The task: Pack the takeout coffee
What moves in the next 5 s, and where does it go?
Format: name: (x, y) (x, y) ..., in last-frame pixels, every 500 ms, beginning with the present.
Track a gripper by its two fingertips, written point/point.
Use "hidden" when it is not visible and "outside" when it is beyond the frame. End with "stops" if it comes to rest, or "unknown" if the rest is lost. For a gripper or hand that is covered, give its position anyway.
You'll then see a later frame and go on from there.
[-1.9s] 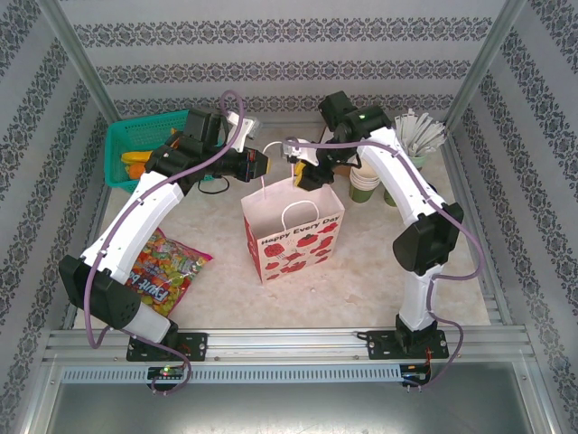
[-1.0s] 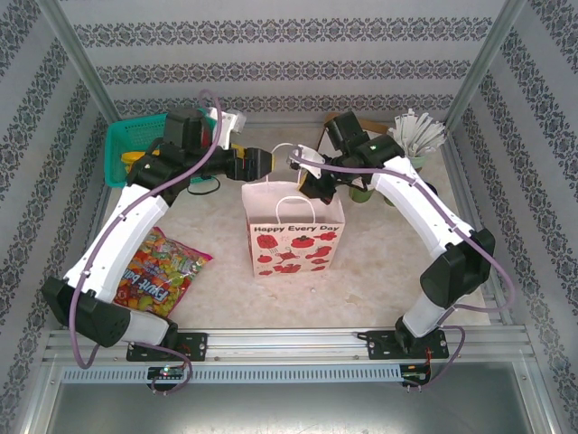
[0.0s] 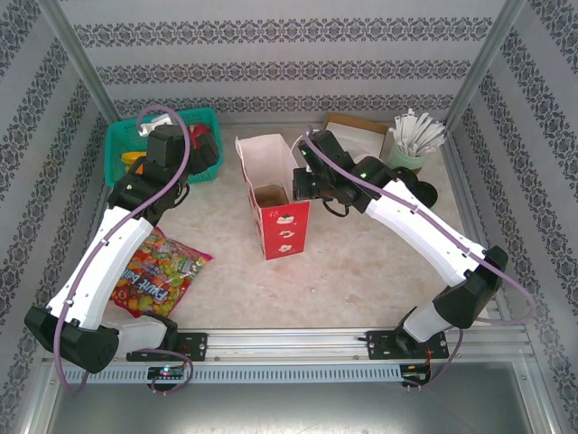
robot's left gripper: (170, 157)/(205, 143) (178, 162)/(213, 148) (182, 163)/(217, 150) (185, 163)/(220, 151) (190, 164)/(224, 153) (196, 167)/(229, 158) stops
robot's right gripper: (300, 183)/(301, 183) (298, 191)/(298, 191) (292, 191)/(292, 191) (283, 188)/(316, 183) (353, 177)/(389, 183) (394, 181)/(425, 198) (390, 192)/(421, 203) (389, 182)/(419, 189) (390, 176)/(418, 184) (387, 179)/(414, 186) (391, 183)/(415, 191)

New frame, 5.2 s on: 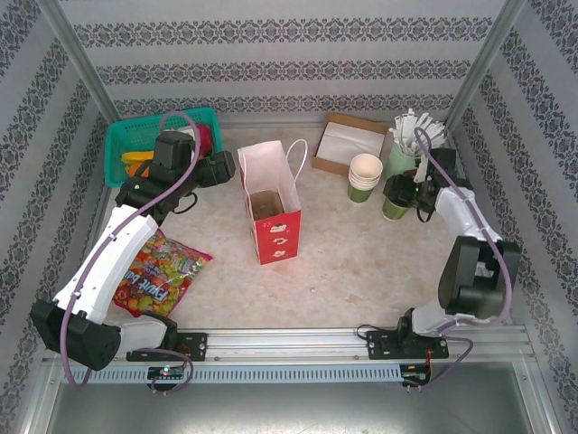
green coffee cup with black lid: (398, 200) (369, 230) (338, 241) (333, 244) stops
robot's left gripper: (193, 169)/(227, 162) (190, 169)/(223, 158) (190, 171)/(222, 158) (190, 171)/(222, 159) (190, 172)/(222, 159) (185, 173)/(218, 160) (183, 176)/(216, 163) stops
robot's right gripper: (390, 190)/(413, 200) (361, 220)/(384, 228) (328, 237)/(352, 237) (322, 240)/(347, 239) (322, 232)/(354, 233) (323, 234)/(357, 236) (321, 240)/(355, 242) stops

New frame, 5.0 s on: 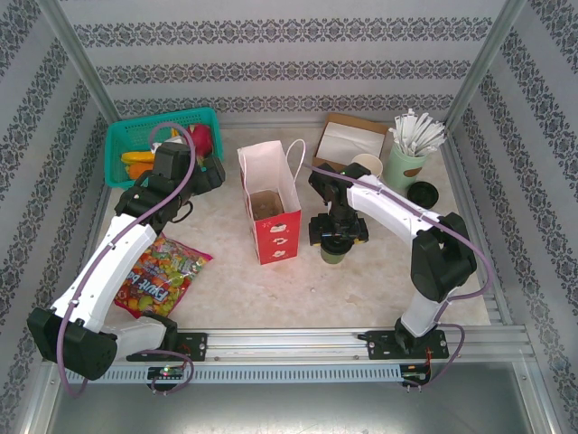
red and white paper bag: (271, 201) (271, 201) (272, 201) (273, 201) (272, 201) (274, 204) (274, 210) (279, 214) (280, 216) (281, 218) (283, 222)
green coffee cup with black lid: (336, 246) (340, 244) (346, 247) (350, 249) (352, 250) (357, 251) (360, 247) (362, 238) (349, 216) (321, 209) (299, 216)
brown cardboard cup carrier: (270, 217) (270, 217) (270, 217) (270, 217) (270, 217) (272, 221) (273, 227) (277, 230) (279, 233) (280, 235) (282, 237)
robot's left gripper: (181, 179)/(215, 168) (183, 171)/(217, 163) (206, 132)/(239, 137) (240, 131)/(259, 144) (252, 143)/(256, 147) (254, 149)/(255, 149) (253, 163)/(254, 164) (255, 163)/(256, 163) (258, 166)/(259, 167) (260, 167)/(261, 167) (251, 163)/(265, 168)
robot's right gripper: (321, 245)/(353, 243) (327, 245)/(355, 243) (334, 248)/(362, 245) (338, 252)/(366, 249) (338, 253)/(367, 250) (345, 256)/(375, 253) (348, 252)/(379, 249) (350, 243)/(382, 240) (343, 221)/(375, 216) (310, 215)/(341, 206) (291, 222)/(321, 211)

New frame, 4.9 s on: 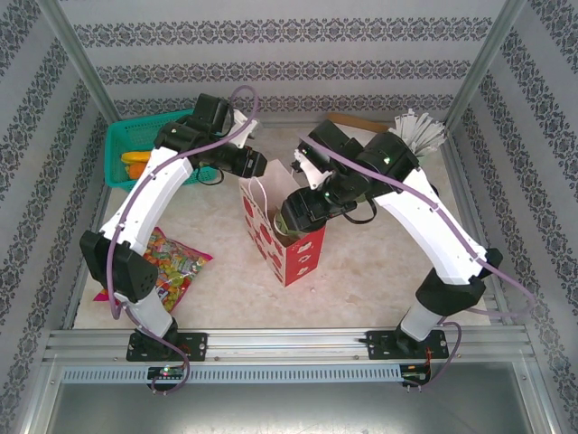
green coffee cup with black lid: (300, 215) (294, 218) (293, 216) (288, 215) (288, 214) (284, 215) (279, 209) (275, 228) (281, 231) (291, 228) (292, 229)
robot's left gripper: (256, 166)/(265, 169) (227, 158)/(249, 160) (246, 178)/(268, 179) (253, 185)/(264, 186) (254, 193)/(255, 193) (255, 198)/(256, 198) (251, 196)/(252, 196) (252, 199)/(253, 199) (252, 200)/(252, 201) (239, 203)/(240, 203) (245, 216)/(246, 216)
robot's right gripper: (292, 221)/(322, 210) (284, 224)/(314, 213) (282, 222)/(311, 211) (276, 221)/(306, 209) (278, 222)/(307, 211) (272, 220)/(302, 210) (267, 215)/(297, 206) (264, 232)/(295, 222) (265, 235)/(295, 226) (280, 232)/(310, 225) (278, 223)/(309, 218)

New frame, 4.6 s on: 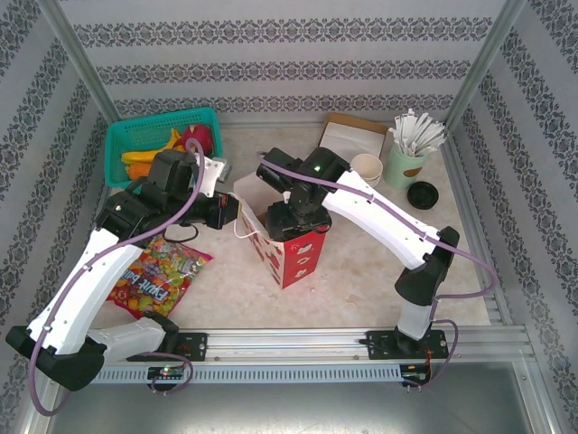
green coffee cup with black lid: (293, 228) (292, 230) (291, 231) (291, 233) (293, 233) (294, 233) (291, 233) (287, 236) (285, 240) (288, 239) (291, 239)
robot's left gripper: (240, 208)/(241, 208) (246, 216)/(246, 217) (252, 208)/(253, 208) (220, 171)/(244, 177) (217, 163)/(247, 173) (228, 174)/(249, 186) (244, 181)/(245, 181) (252, 182)/(253, 182) stops
robot's right gripper: (280, 231)/(311, 225) (279, 223)/(309, 217) (281, 233)/(310, 222) (282, 238)/(309, 224) (283, 240)/(310, 225) (284, 240)/(310, 224) (283, 238)/(308, 221) (279, 245)/(302, 228) (278, 246)/(301, 229) (280, 246)/(303, 229) (289, 253)/(312, 236)

